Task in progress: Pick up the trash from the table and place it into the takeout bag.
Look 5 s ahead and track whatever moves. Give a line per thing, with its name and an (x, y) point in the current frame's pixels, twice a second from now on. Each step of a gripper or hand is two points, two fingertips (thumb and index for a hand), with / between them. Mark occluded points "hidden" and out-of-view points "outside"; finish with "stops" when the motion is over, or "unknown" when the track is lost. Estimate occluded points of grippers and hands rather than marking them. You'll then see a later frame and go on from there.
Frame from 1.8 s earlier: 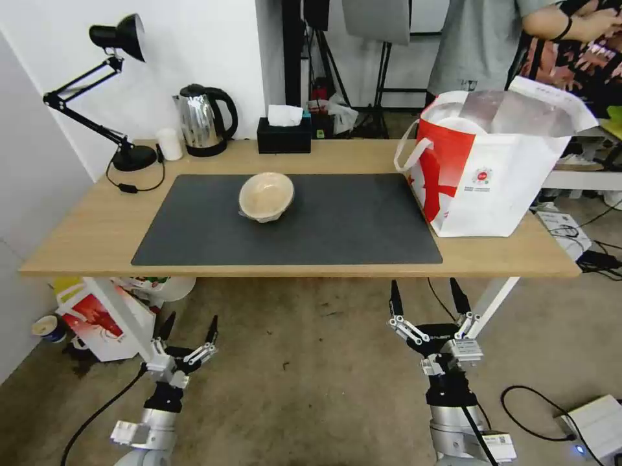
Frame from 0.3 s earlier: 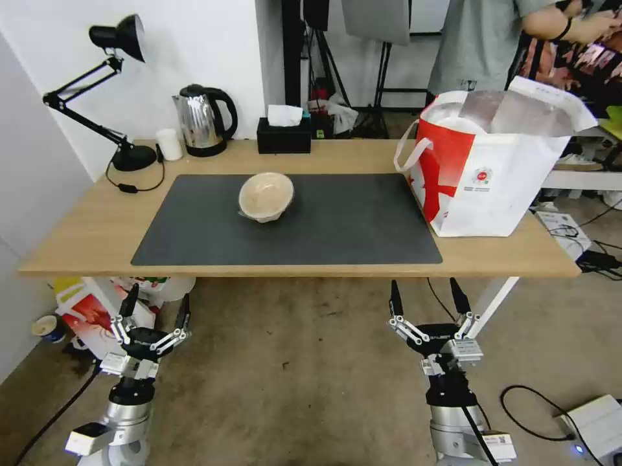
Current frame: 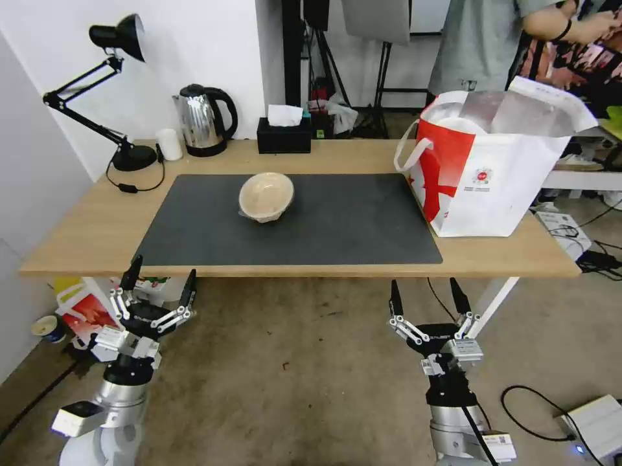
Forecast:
bystander's hand: (612, 14)/(620, 22) (607, 15)/(616, 22) (606, 16)/(614, 24) (603, 17)/(609, 26) (599, 19)/(605, 28) (597, 21)/(603, 30) stops
robot's left gripper: (143, 260)/(193, 273) (148, 231)/(199, 246) (154, 214)/(204, 231) (171, 200)/(217, 220) (171, 185)/(215, 206) (188, 180)/(226, 200) (208, 183)/(240, 200) (206, 186)/(237, 201) (216, 189)/(243, 202) (224, 187)/(250, 198) (226, 197)/(250, 205)

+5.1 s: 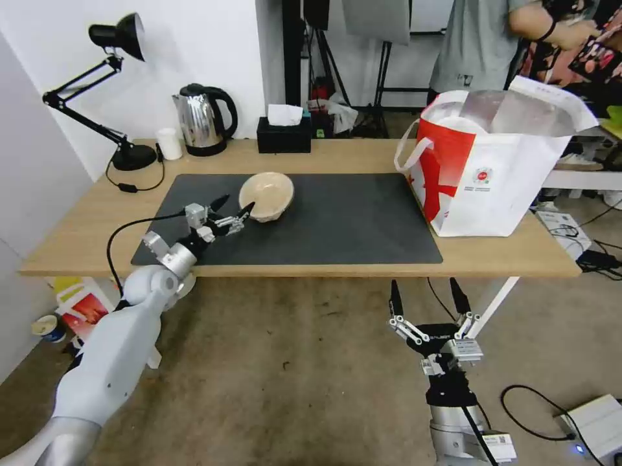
beige disposable bowl: (266, 197) (266, 197) (266, 197) (266, 197) (266, 197) (266, 197) (266, 197) (266, 197) (267, 197) (271, 196) (279, 195)
robot's left gripper: (230, 196)/(253, 204) (236, 193)/(259, 200) (211, 192)/(236, 198) (207, 207)/(228, 202) (222, 201)/(242, 196) (234, 199)/(254, 194) (232, 202)/(251, 197) (233, 207)/(252, 201) (240, 205)/(260, 199) (251, 203)/(270, 197) (261, 200)/(276, 195)

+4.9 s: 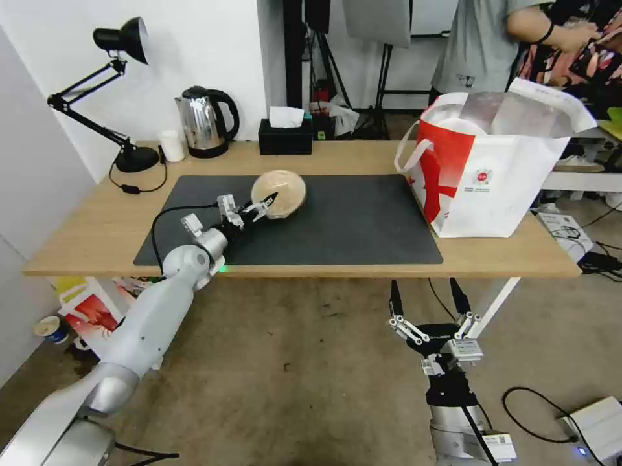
beige disposable bowl: (278, 194) (283, 196) (287, 197) (287, 198) (289, 190) (291, 174) (300, 149) (327, 129) (353, 108) (375, 81) (411, 91)
robot's left gripper: (260, 201)/(276, 196) (265, 198)/(272, 196) (266, 198)/(267, 198) (264, 197)/(265, 196) (268, 182)/(268, 182) (269, 160)/(270, 160) (281, 132)/(281, 132) (310, 115)/(310, 115) (334, 87)/(334, 88) (361, 53)/(361, 53) (402, 66)/(402, 67)

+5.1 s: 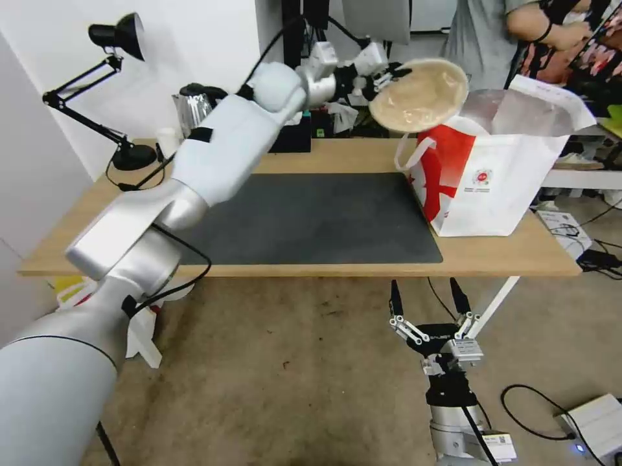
beige disposable bowl: (419, 95) (451, 90) (460, 73) (461, 73) (448, 99) hidden hidden hidden hidden hidden hidden
robot's left gripper: (409, 70)/(409, 70) (443, 63)/(443, 63) (457, 38)/(457, 39) (456, 44)/(456, 45) (444, 71)/(444, 72) (456, 58)/(456, 59) (466, 35)/(471, 55) (462, 21)/(475, 70) outside/(468, 14) (414, 16)/(438, 58) (368, 46)/(399, 75)

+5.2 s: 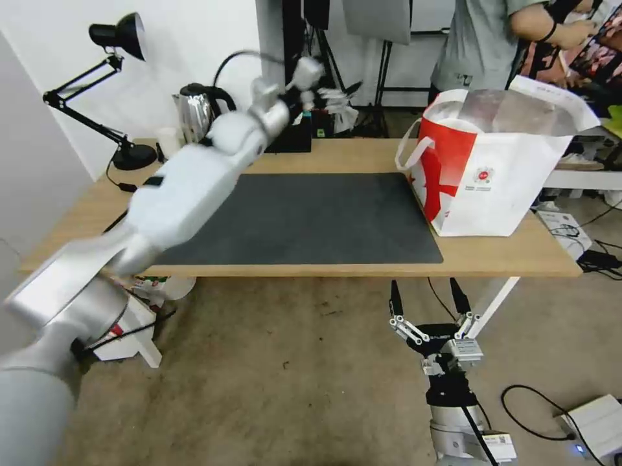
robot's left gripper: (332, 55)/(364, 80) (265, 72)/(304, 89) (232, 112)/(273, 123) (199, 135)/(242, 142) (154, 163)/(202, 165) (126, 207)/(178, 203) (129, 229)/(183, 226) (133, 252)/(187, 250) (149, 266)/(202, 268) (153, 269)/(206, 273) (160, 275)/(211, 279)

